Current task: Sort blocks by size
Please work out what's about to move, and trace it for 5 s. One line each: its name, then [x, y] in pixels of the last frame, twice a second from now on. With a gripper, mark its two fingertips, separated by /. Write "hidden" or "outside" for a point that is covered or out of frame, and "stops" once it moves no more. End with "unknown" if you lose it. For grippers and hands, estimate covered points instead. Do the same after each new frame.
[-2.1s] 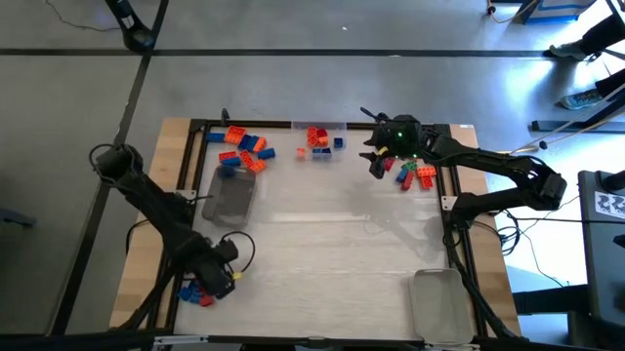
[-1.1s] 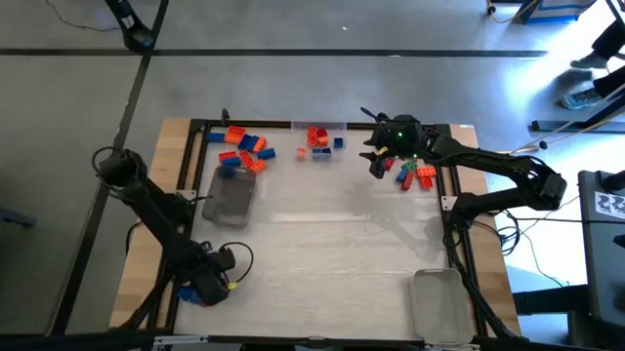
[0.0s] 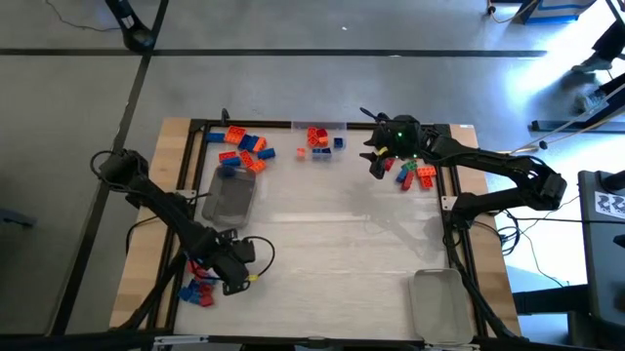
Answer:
small blue block: hidden hidden hidden hidden hidden [287, 195] [303, 151] hidden hidden [301, 137] [301, 137]
robot's left gripper: [243, 258]/[245, 274] [242, 261]/[240, 279] [245, 263]/[240, 280] [244, 265]/[240, 276] [258, 253]/[256, 261] [290, 189]/[290, 198] [308, 142]/[312, 149] [310, 131]/[315, 138] [308, 128]/[315, 140] [291, 175]/[294, 189] [242, 234]/[247, 248]

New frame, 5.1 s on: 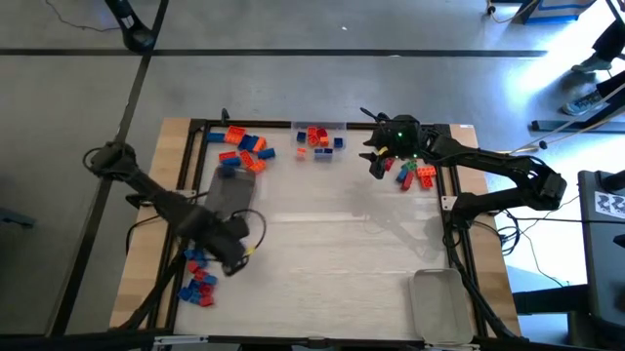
small blue block: [199, 251] hidden hidden hidden hidden hidden hidden [277, 214] [288, 195] [305, 171] hidden
robot's left gripper: [233, 242]/[239, 255] [203, 246]/[212, 258] [196, 244]/[204, 256] [197, 245]/[205, 257] [200, 249]/[203, 255] [215, 249]/[218, 256] [238, 236]/[240, 244] [267, 222]/[268, 230] [292, 193]/[293, 201] [308, 168]/[310, 175] [317, 155]/[320, 161]

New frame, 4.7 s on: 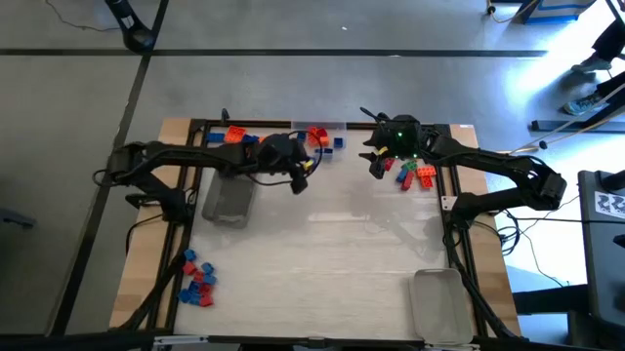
small blue block: [311, 163] hidden hidden [308, 148] stops
robot's left gripper: [311, 159]/[314, 167] [319, 147]/[323, 153] [312, 134]/[318, 141] [307, 141]/[314, 152] [291, 192]/[294, 205] [260, 234]/[264, 246] [228, 250]/[235, 261] [206, 259]/[215, 269] [204, 261]/[213, 270] [203, 262]/[209, 269] [217, 264]/[222, 271]

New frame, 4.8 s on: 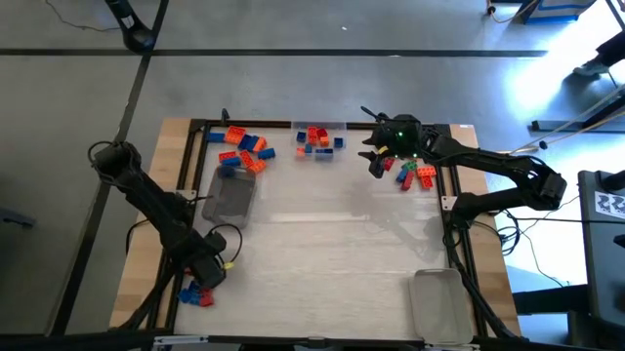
small blue block: hidden hidden hidden [304, 178] [315, 157] hidden hidden [315, 131] stops
robot's left gripper: [207, 264]/[211, 270] [239, 257]/[242, 264] [280, 213]/[281, 221] [303, 171]/[305, 179] [313, 150]/[317, 156] [313, 138]/[317, 144] [306, 132]/[313, 141] [303, 144]/[309, 155] [261, 211]/[262, 225] [232, 255]/[232, 269] [214, 269]/[214, 281]

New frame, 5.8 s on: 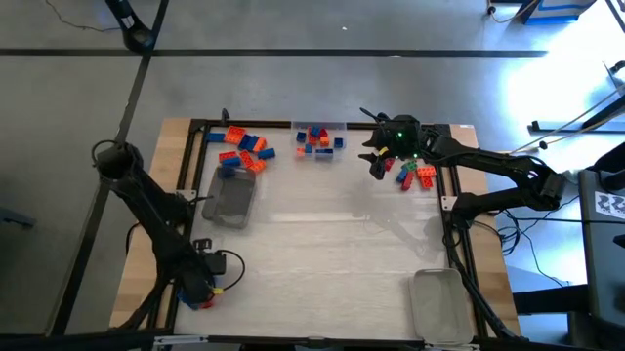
small blue block: hidden hidden [292, 189] [305, 127] hidden [300, 142] stops
robot's left gripper: [213, 272]/[212, 283] [236, 270]/[236, 275] [295, 182]/[296, 187] [305, 124]/[308, 128] [303, 126]/[310, 134] [277, 170]/[279, 183] [231, 232]/[232, 245] [196, 267]/[204, 277] [192, 268]/[200, 278] [213, 260]/[218, 270] [219, 264]/[222, 275]

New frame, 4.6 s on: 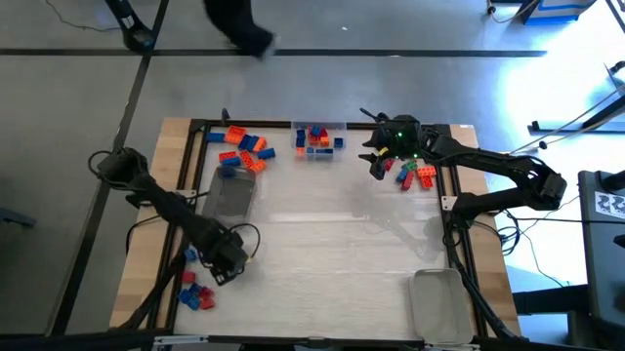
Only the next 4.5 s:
small red block: hidden hidden hidden hidden hidden [277, 221] [302, 162] [310, 131] stops
robot's left gripper: [217, 259]/[222, 269] [221, 262]/[222, 275] [228, 262]/[227, 275] [230, 264]/[226, 276] [243, 265]/[242, 272] [282, 211]/[283, 219] [308, 144]/[312, 152] [312, 123]/[317, 130] [309, 126]/[316, 138] [274, 191]/[276, 207]

